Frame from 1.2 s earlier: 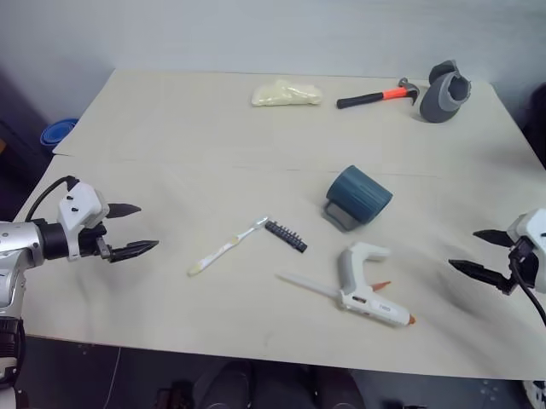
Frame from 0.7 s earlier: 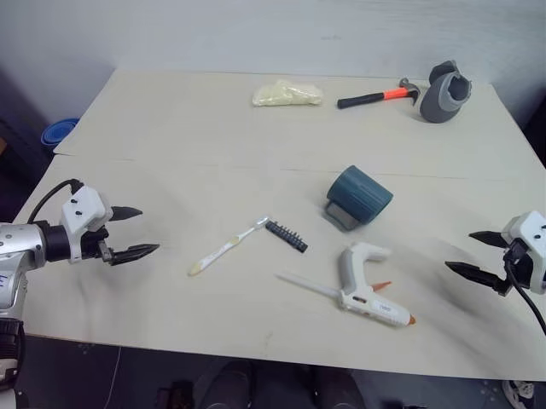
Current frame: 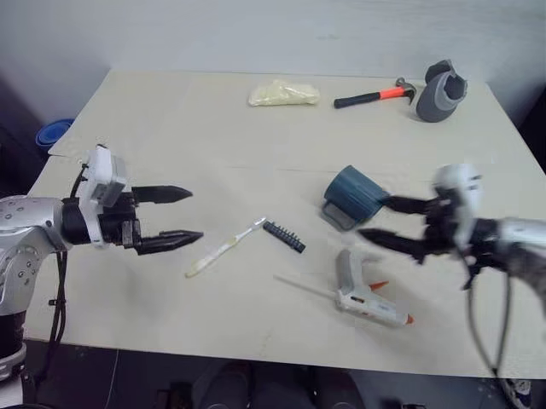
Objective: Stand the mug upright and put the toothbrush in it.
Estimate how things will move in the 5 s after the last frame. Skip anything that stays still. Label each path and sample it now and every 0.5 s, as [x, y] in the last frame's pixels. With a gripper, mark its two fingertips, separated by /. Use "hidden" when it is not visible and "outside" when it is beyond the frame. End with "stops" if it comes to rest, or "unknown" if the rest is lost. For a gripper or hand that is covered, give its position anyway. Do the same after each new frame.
black screwdriver bit holder: [284, 236] [286, 236] [285, 235] [341, 229] [438, 231] [462, 245] [462, 247] [460, 246] [460, 245] [463, 246] [460, 244]
white hot glue gun: [360, 288] [362, 289] [361, 288] [364, 290] [366, 291] [363, 289] [364, 290] [361, 287] [409, 261] [489, 234] [490, 240]
teal mug: [355, 198] [357, 198] [355, 198] [360, 199] [362, 200] [358, 198] [359, 199] [357, 199] [358, 192] [360, 186] [353, 190]
left gripper: [193, 194]/[204, 234] [205, 227]/[209, 272] [223, 216]/[224, 264] [257, 209]/[254, 259] [297, 205]/[291, 258] [302, 207]/[296, 259] [296, 211]/[292, 265] [293, 211]/[290, 265] [298, 205]/[295, 260] [307, 196]/[304, 251] [292, 190]/[292, 242]
right gripper: [378, 200]/[356, 231] [304, 239]/[288, 260] [303, 241]/[295, 250] [361, 239]/[355, 245] [461, 242]/[454, 248] [466, 236]/[450, 241] [398, 249]/[374, 258] [355, 265]/[334, 274] [391, 237]/[377, 244] [464, 201]/[457, 206] [421, 201]/[411, 210]

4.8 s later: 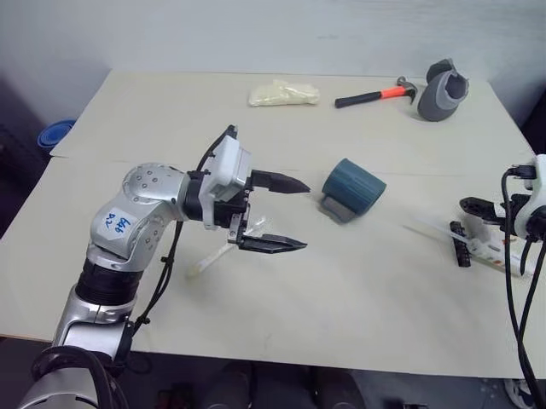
black screwdriver bit holder: [460, 244] hidden hidden hidden [450, 239] hidden hidden hidden hidden hidden [474, 254]
white hot glue gun: [490, 240] hidden [494, 239] [486, 238] [482, 236] [486, 238] [490, 239] [497, 244] [502, 247] [507, 251] [508, 253]
teal mug: [352, 190] [354, 191] [355, 187] [342, 182] [293, 191] [307, 198] [321, 205] [333, 209] [337, 210] [341, 210] [345, 210]
white and yellow toothbrush: [226, 247] [228, 246] [226, 247] [222, 249] [218, 250] [221, 249] [224, 248] [231, 246] [234, 244] [247, 209] [361, 102]
left gripper: [311, 190]/[308, 245] [264, 190]/[267, 239] [253, 194]/[259, 245] [257, 184]/[264, 235] [243, 184]/[252, 233] [230, 197]/[242, 240] [218, 211]/[233, 246] [226, 232]/[241, 257] [238, 235]/[246, 245] [251, 204]/[255, 208] [362, 101]/[369, 107]
right gripper: [466, 199]/[459, 204] [354, 202]/[340, 221] [334, 207]/[322, 224] [325, 194]/[318, 203] [280, 204]/[270, 210] [311, 218]/[301, 236] [342, 233]/[333, 263] [366, 231]/[359, 271] [369, 213]/[361, 256] [381, 200]/[367, 250] [402, 182]/[380, 225]

